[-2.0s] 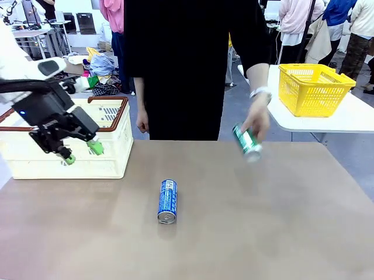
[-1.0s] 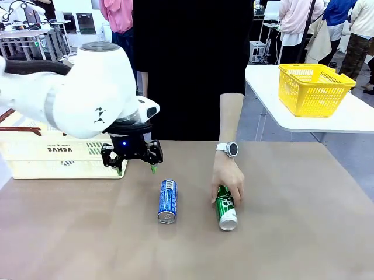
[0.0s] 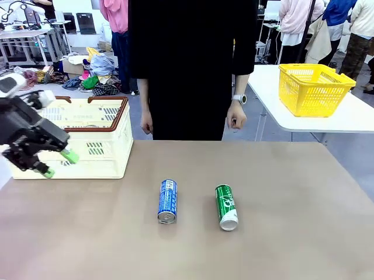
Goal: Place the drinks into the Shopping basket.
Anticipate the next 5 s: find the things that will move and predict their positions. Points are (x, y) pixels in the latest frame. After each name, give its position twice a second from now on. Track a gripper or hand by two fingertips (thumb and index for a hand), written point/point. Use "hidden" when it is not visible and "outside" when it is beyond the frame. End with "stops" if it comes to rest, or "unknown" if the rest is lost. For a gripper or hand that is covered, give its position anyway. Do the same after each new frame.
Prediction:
blue drink can: (168, 201) (168, 201) (168, 201) (168, 201) (168, 201) (167, 201) (164, 189) (153, 152) (142, 116) (129, 103) (114, 106)
hand on the left: (152, 132)/(148, 134) (160, 136)/(157, 138) outside outside outside outside outside outside (154, 129)/(150, 131) (154, 131)/(150, 133) (154, 134)/(150, 136)
hand on the right: (230, 127)/(235, 127) (227, 131)/(229, 132) (230, 137)/(233, 139) (234, 141)/(238, 143) (228, 140)/(232, 143) (222, 136)/(225, 137) (216, 134)/(219, 136) (216, 135)/(219, 137) (215, 136)/(219, 138) stops
robot's left gripper: (78, 163)/(55, 175) (153, 180)/(123, 179) (177, 197)/(148, 190) (182, 205)/(154, 201) (181, 208)/(154, 205) (177, 211)/(161, 209) (177, 198)/(160, 197) (159, 117)/(139, 116) (148, 111)/(128, 110) (144, 98)/(126, 98) (111, 91)/(95, 93)

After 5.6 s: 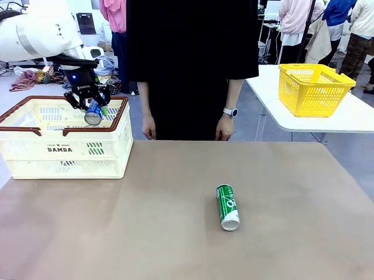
blue drink can: (96, 110) (98, 120) (100, 129) (100, 130) hidden hidden hidden hidden hidden hidden hidden
robot's left gripper: (106, 116)/(92, 118) (107, 127)/(93, 129) (111, 138)/(97, 139) (111, 138)/(96, 139) (114, 136)/(92, 137) (113, 130)/(89, 131) (94, 97)/(66, 95) (71, 57)/(46, 69) (19, 101)/(15, 128) (23, 126)/(28, 154) (14, 124)/(20, 153)

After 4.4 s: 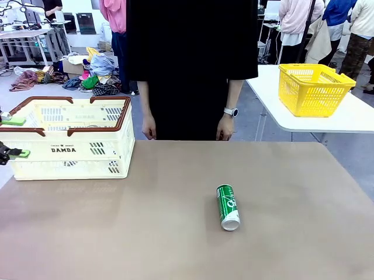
robot's left gripper: (22, 126)/(27, 154) (14, 124)/(20, 153) (15, 125)/(21, 154) (15, 125)/(21, 154) (57, 114)/(50, 145) (196, 160)/(162, 178) (207, 161)/(174, 178) (213, 170)/(177, 185) (235, 196)/(201, 203) (250, 193)/(218, 197) (245, 196)/(214, 198)

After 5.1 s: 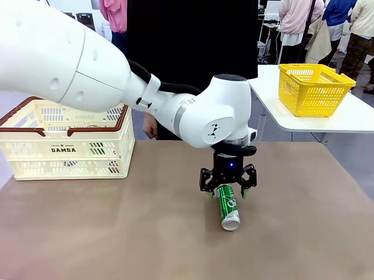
green and white drink can: (228, 207) (228, 207) (227, 207) (226, 207) (226, 199) (213, 188) (179, 194) (173, 202) (143, 156) (83, 114) (60, 107)
robot's left gripper: (244, 198)/(214, 199) (240, 212)/(211, 213) (240, 216)/(212, 216) (233, 220)/(218, 220) (232, 218)/(221, 218) (228, 194)/(215, 193) (180, 217)/(165, 211) (180, 220)/(166, 214) (168, 189)/(154, 186) (78, 118)/(65, 120) (67, 118)/(55, 122)

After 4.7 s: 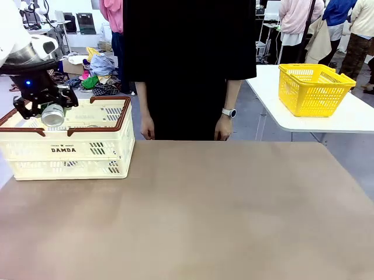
green and white drink can: (58, 106) (61, 108) (61, 94) (65, 106) (69, 115) (71, 119) (73, 129) (72, 163) hidden hidden hidden
hand on the left: (154, 138)/(150, 140) (154, 138)/(150, 140) (154, 138)/(150, 140) (153, 132)/(149, 135) stops
hand on the right: (214, 139)/(220, 141) (215, 139)/(220, 141) (214, 139)/(219, 141) (212, 135)/(217, 137) stops
robot's left gripper: (67, 119)/(55, 122) (68, 121)/(56, 124) (71, 107)/(60, 108) (76, 118)/(67, 117) (79, 133)/(70, 132) (81, 137)/(72, 137) (83, 138)/(73, 138) (88, 134)/(68, 134) (88, 131)/(64, 131) (85, 107)/(61, 113) (16, 72)/(10, 97)

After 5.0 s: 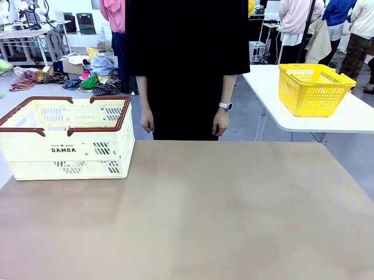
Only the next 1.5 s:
robot's left gripper: (16, 72)/(10, 97) outside stops

